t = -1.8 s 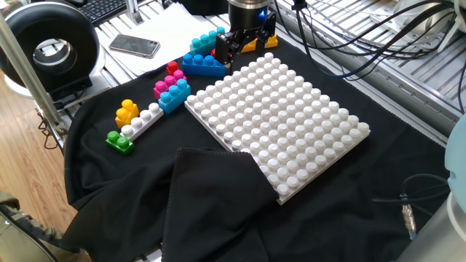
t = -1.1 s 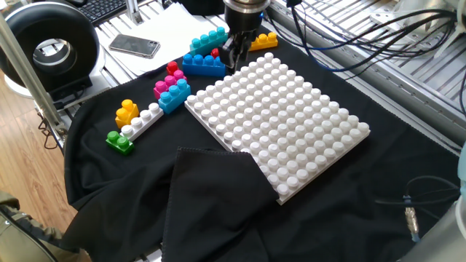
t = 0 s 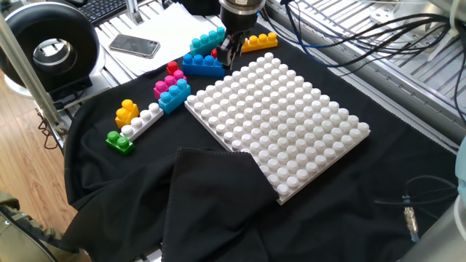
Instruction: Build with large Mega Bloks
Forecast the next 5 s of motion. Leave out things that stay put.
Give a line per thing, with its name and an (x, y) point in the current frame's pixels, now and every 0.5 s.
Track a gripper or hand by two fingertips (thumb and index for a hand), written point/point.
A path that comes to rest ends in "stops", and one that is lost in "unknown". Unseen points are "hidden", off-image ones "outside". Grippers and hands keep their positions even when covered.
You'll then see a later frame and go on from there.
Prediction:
gripper: (225, 68)/(235, 55) (234, 60)/(239, 45) (241, 45)/(240, 29) (241, 42)/(238, 26) (240, 44)/(242, 29) (242, 35)/(241, 19) (247, 26)/(243, 11) (248, 26)/(243, 12) (250, 33)/(244, 19) (248, 37)/(243, 23) (246, 41)/(241, 27)

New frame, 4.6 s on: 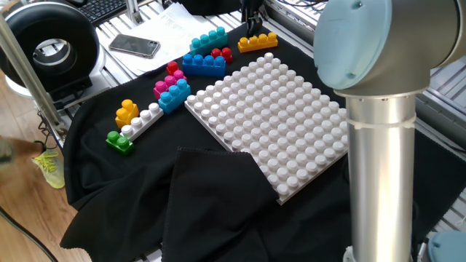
yellow four-stud block: (258, 43) (258, 43) (258, 43) (258, 42) (258, 42) (260, 41) (261, 38) (263, 38) (266, 40) (272, 44) (276, 51)
gripper: (248, 37)/(243, 23) (245, 42)/(240, 28) (244, 46)/(240, 32) (244, 53)/(240, 39) (244, 53)/(241, 41) (245, 48)/(244, 42) (246, 43)/(245, 40) (246, 43)/(247, 38) (249, 41)/(251, 37) (256, 40)/(260, 38) (257, 45)/(263, 42)

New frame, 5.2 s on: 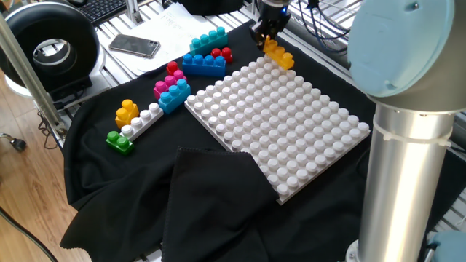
yellow four-stud block: (277, 54) (282, 57) (280, 59) (281, 61) (283, 63) (282, 63) (284, 63) (289, 59) (287, 59) (286, 60) (284, 62)
gripper: (260, 49)/(266, 46) (265, 53)/(270, 50) (262, 54)/(266, 51) (265, 57)/(269, 54) (267, 58)/(271, 56) (264, 57)/(268, 55) (264, 59)/(269, 56) (270, 54)/(274, 52) (267, 55)/(272, 52) stops

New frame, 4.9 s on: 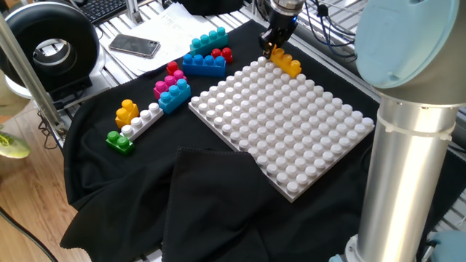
gripper: (266, 57)/(271, 54) (261, 57)/(272, 51) (256, 57)/(270, 48) (255, 50)/(268, 43) (263, 44)/(265, 43) (266, 44)/(266, 44) (264, 47)/(265, 47) (263, 50)/(264, 50) (266, 51)/(267, 50) (268, 52)/(270, 51) (274, 54)/(277, 52)

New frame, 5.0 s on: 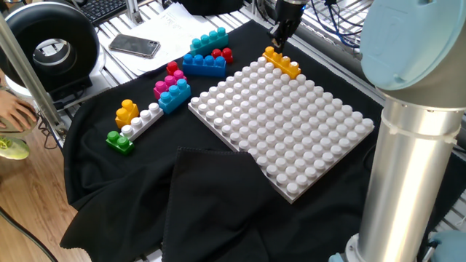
gripper: (275, 54)/(277, 52) (284, 56)/(285, 56) (287, 59)/(288, 58) (286, 61)/(286, 61) (284, 62)/(286, 61) (262, 51)/(273, 42) (239, 49)/(251, 34) (229, 54)/(238, 37) (226, 59)/(230, 42) (226, 62)/(228, 50) (223, 62)/(224, 59)

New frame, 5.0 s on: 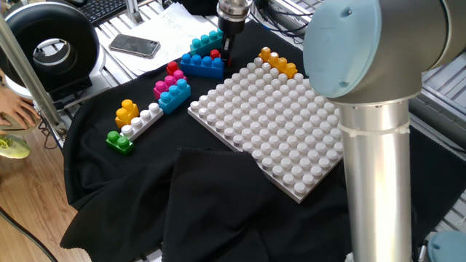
red two-stud block: (220, 58) (225, 52) (235, 50) (241, 56) (245, 59) (252, 63) (254, 66) stops
human hand: (33, 106)/(40, 119) (33, 106)/(40, 119) (33, 106)/(40, 119) (33, 106)/(40, 119) (33, 106)/(40, 119) (33, 106)/(40, 119) (33, 106)/(40, 119) (33, 106)/(39, 119) (28, 114)/(31, 127) (28, 116)/(31, 128) (32, 108)/(37, 122)
gripper: (223, 63)/(224, 59) (229, 55)/(229, 55) (239, 53)/(239, 53) (243, 60)/(244, 60) (249, 64)/(249, 64) (255, 66)/(255, 65) (256, 70)/(257, 70) (258, 74)/(258, 73) (253, 72)/(263, 64) (256, 65)/(257, 65) (253, 65)/(254, 65)

